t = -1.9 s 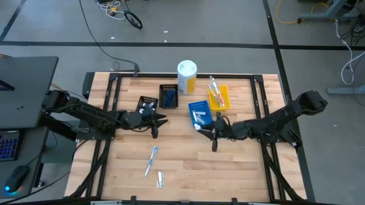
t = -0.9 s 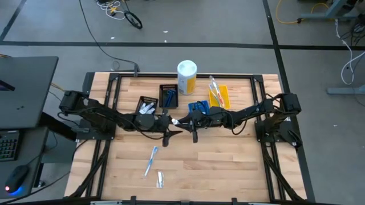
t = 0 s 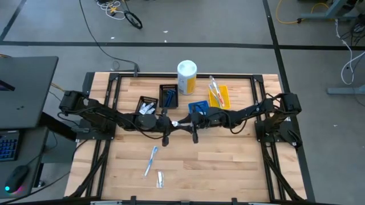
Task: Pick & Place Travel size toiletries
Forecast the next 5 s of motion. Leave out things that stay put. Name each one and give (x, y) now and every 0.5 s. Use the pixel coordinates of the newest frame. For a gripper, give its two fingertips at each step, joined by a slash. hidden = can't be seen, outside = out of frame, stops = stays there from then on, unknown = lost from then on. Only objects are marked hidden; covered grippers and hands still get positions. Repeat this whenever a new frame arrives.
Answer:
small white tube: (175, 124) (166, 114) (159, 109) (152, 106) hidden hidden (152, 109) stops
wrapped white toothpaste tube: (160, 179) (160, 179) (160, 179) (160, 179) (160, 179) (160, 179) (160, 179) (160, 179) (160, 179) (161, 180) (165, 174)
robot's left gripper: (181, 128)/(181, 128) (175, 122)/(176, 122) (151, 114)/(151, 114) (145, 113)/(147, 114) (154, 108)/(157, 111) (158, 127)/(160, 130) (165, 160)/(164, 164) (160, 171)/(157, 177) (163, 169)/(157, 176) (162, 171)/(157, 176) (161, 170)/(160, 172)
robot's right gripper: (177, 126)/(176, 123) (182, 124)/(184, 117) (184, 128)/(185, 121) (184, 128)/(185, 121) (184, 125)/(186, 119) (185, 126)/(186, 120) (184, 128)/(186, 122) (186, 146)/(187, 139) stops

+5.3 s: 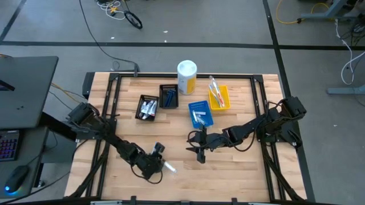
wrapped white toothpaste tube: (169, 166) (174, 163) (179, 159) (184, 156) (185, 152) (186, 148) (180, 149) (173, 153) stops
robot's left gripper: (165, 162)/(163, 165) (169, 152)/(169, 155) (174, 152)/(174, 155) (177, 153)/(177, 156) (179, 148)/(179, 151) (182, 146)/(182, 148) (184, 146)/(184, 149) (178, 153)/(178, 156) (173, 147)/(173, 155) stops

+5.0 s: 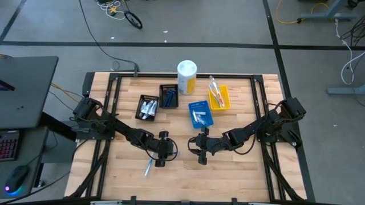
wrapped white toothpaste tube: (172, 153) (169, 152) (179, 147) (187, 142) (189, 139) (191, 135) (201, 119) (198, 116) (201, 117) stops
robot's left gripper: (172, 150)/(172, 155) (170, 149)/(170, 153) (177, 144)/(177, 146) (184, 141)/(184, 143) (186, 137)/(187, 139) (186, 136)/(186, 140) (184, 126)/(185, 133) (184, 122)/(186, 129) (176, 127)/(178, 133) (155, 148)/(160, 153) (149, 156)/(154, 160)
robot's right gripper: (189, 150)/(190, 142) (189, 150)/(190, 142) (188, 148)/(189, 141) (188, 145)/(190, 138) (185, 139)/(187, 135) (186, 139)/(187, 137) (198, 119)/(199, 118) (199, 113)/(201, 111) (195, 111)/(199, 106) (194, 112)/(197, 107) (186, 110)/(189, 105)

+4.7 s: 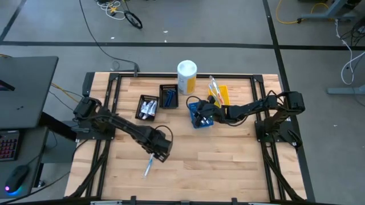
wrapped blue toothbrush: (151, 161) (149, 160) (157, 138) (169, 115) (180, 114) (190, 111) (205, 97) (216, 88) (210, 94) stops
robot's left gripper: (153, 150)/(158, 154) (149, 155)/(152, 158) (163, 140)/(164, 141) (180, 111)/(180, 112) (191, 114)/(192, 114) (189, 112)/(190, 114) (178, 106)/(181, 111) (176, 103)/(179, 107) stops
robot's right gripper: (191, 110)/(195, 105) (184, 113)/(187, 108) (183, 122)/(184, 116) (183, 123)/(183, 116) (182, 119)/(183, 114) (184, 116)/(184, 116) (197, 102)/(197, 102) (213, 93)/(214, 92) (210, 95)/(213, 92) (210, 94)/(213, 92) (211, 94)/(211, 94)

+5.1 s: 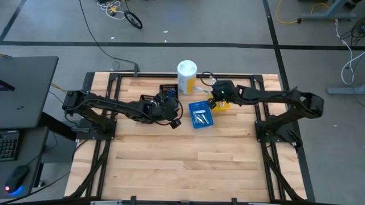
wrapped blue toothbrush: (208, 92) (218, 86) (219, 89) (219, 91) (218, 92) stops
robot's left gripper: (176, 104)/(179, 108) (176, 104)/(179, 108) (176, 104)/(179, 108) (176, 104)/(179, 108) (176, 104)/(179, 108) (171, 105)/(173, 108) (149, 102)/(149, 102) (146, 110)/(146, 110) (143, 111)/(143, 111) (143, 114)/(143, 115) (143, 114)/(143, 115)
robot's right gripper: (211, 93)/(211, 93) (225, 88)/(225, 88) (226, 92)/(226, 92) (222, 97)/(222, 97) (222, 98)/(224, 97) (209, 93)/(212, 90) (213, 97)/(214, 97) (217, 112)/(217, 112) (223, 113)/(223, 112) (228, 113)/(228, 113) (227, 115)/(227, 115)

